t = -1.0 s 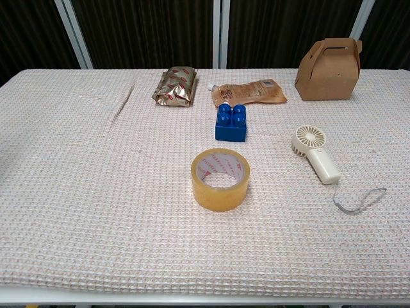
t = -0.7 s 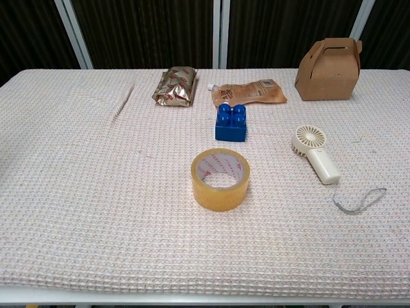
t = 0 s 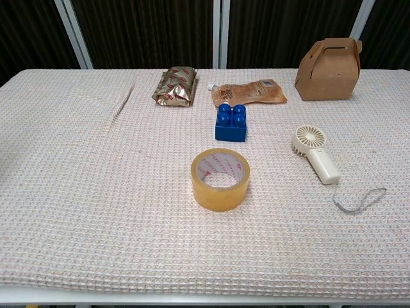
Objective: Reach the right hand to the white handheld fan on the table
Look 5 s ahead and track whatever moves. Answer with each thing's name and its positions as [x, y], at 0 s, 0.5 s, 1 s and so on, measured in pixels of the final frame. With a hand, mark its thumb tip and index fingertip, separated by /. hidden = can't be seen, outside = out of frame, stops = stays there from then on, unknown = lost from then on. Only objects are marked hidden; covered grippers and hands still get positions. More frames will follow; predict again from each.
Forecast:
right robot hand: outside outside [386, 144]/[345, 120] [366, 164]/[328, 144] [362, 164]/[325, 145] [357, 165]/[320, 147] [355, 169]/[318, 148] [354, 173]/[318, 151] [367, 138]/[329, 116] outside outside

